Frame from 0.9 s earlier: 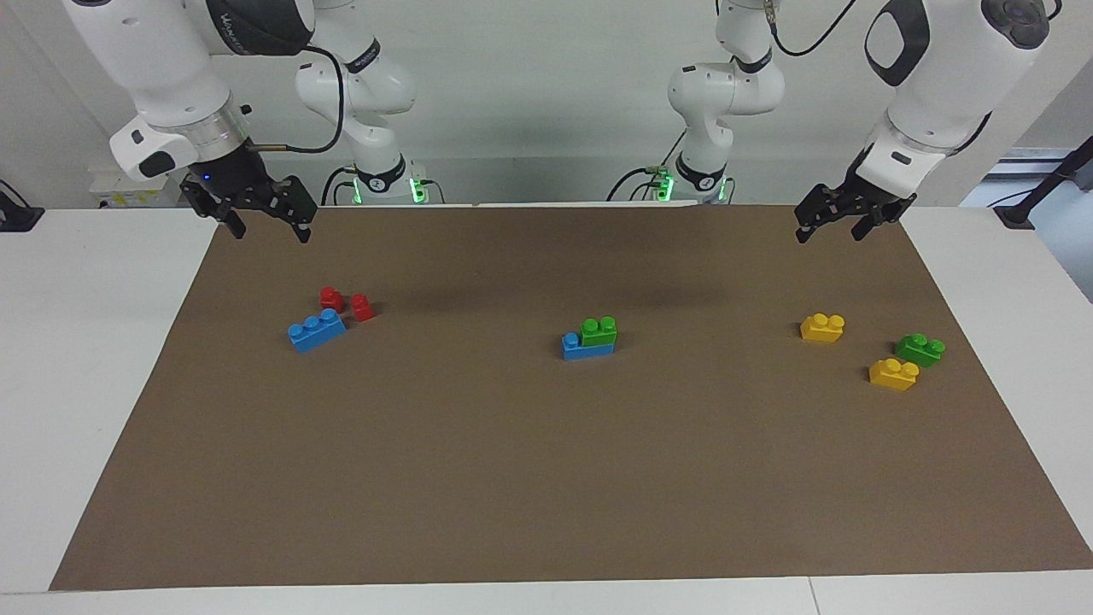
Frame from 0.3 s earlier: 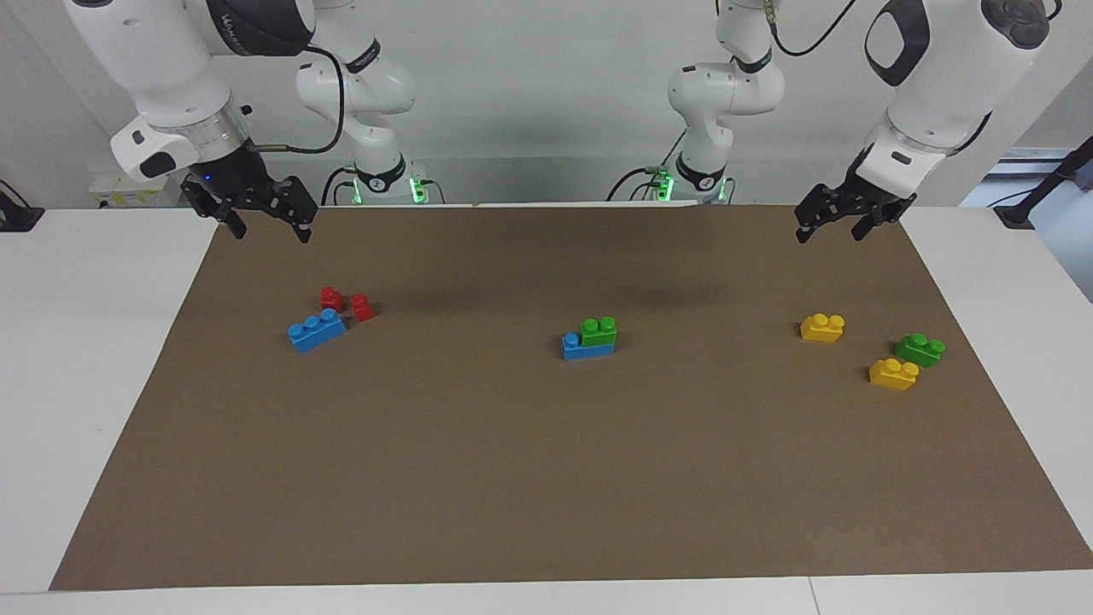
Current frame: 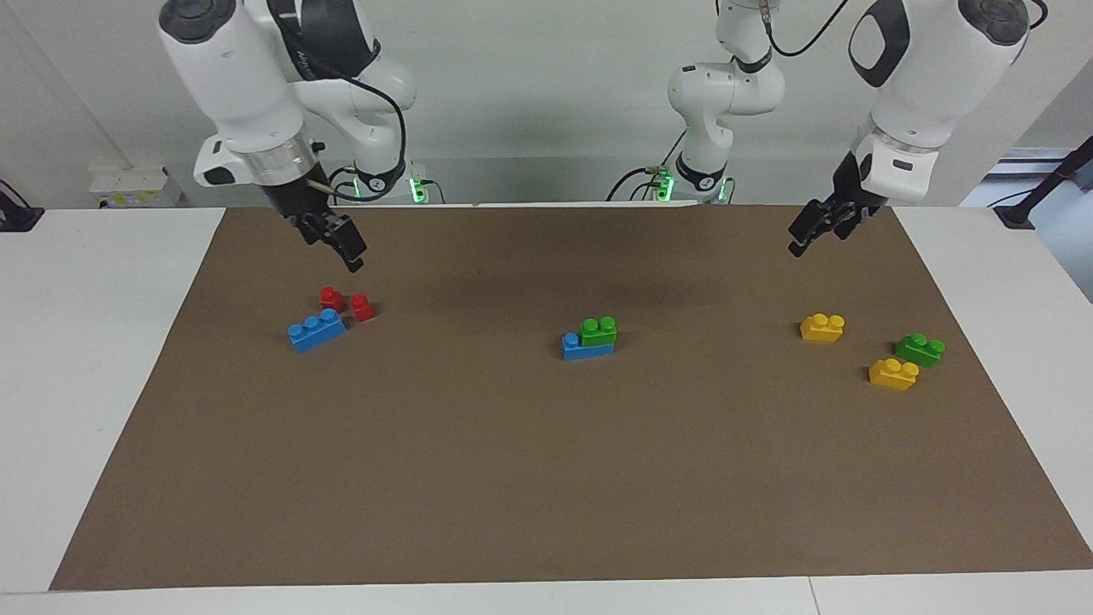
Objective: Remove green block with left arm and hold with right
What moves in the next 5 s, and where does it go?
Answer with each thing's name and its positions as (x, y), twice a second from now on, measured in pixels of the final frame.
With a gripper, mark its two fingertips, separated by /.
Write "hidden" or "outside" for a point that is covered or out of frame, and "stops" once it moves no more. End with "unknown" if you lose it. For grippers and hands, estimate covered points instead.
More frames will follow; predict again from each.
green block: (598, 331) (598, 331) (598, 331) (598, 331) (598, 331) (596, 331) (594, 331) (594, 324) (593, 328) (601, 321) (654, 293)
long blue block: (587, 347) (587, 347) (587, 347) (587, 347) (587, 347) (587, 347) (587, 344) (587, 339) (588, 344) (588, 346) (559, 354)
robot's left gripper: (799, 251)/(840, 235) (703, 268)/(720, 236) (645, 289)/(642, 253) (623, 323)/(609, 288) (620, 336)/(603, 302) (616, 347)/(600, 313) (615, 349)/(600, 316) (616, 349)/(600, 316) (606, 341)/(601, 329) (611, 334)/(606, 322) (673, 305)/(669, 291)
robot's right gripper: (315, 242)/(355, 266) (433, 280)/(443, 319) (503, 302)/(505, 341) (533, 320)/(538, 357) (553, 324)/(560, 359) (562, 326)/(569, 359) (566, 330)/(572, 356) (569, 338)/(572, 351) (568, 344)/(570, 357) (570, 345)/(572, 357) (544, 358)/(548, 371)

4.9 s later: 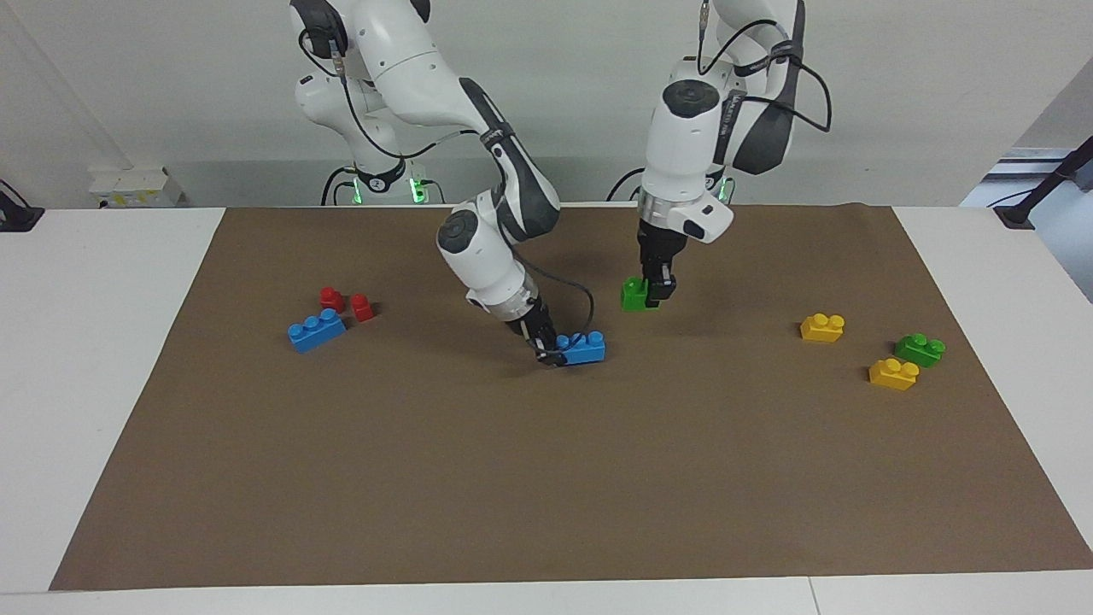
green block: (639, 294) (715, 291) (776, 315) (815, 351) (826, 392) (827, 405) stops
long blue block: (581, 349) (476, 374) (393, 370) (350, 367) stops
robot's left gripper: (652, 307)/(648, 294) (755, 306)/(754, 292) (821, 320)/(822, 306) (831, 368)/(832, 354) (842, 412)/(843, 398) (839, 425)/(843, 407) (846, 426)/(860, 392) (857, 333)/(895, 313) (841, 238)/(893, 232) (837, 226)/(890, 222) (832, 224)/(886, 221)
robot's right gripper: (561, 349)/(564, 362) (405, 381)/(407, 396) (326, 374)/(325, 389) (335, 367)/(335, 382) (331, 357)/(330, 392) (322, 340)/(331, 376) (283, 268)/(325, 283) (238, 231)/(295, 238) (232, 245)/(290, 251) stops

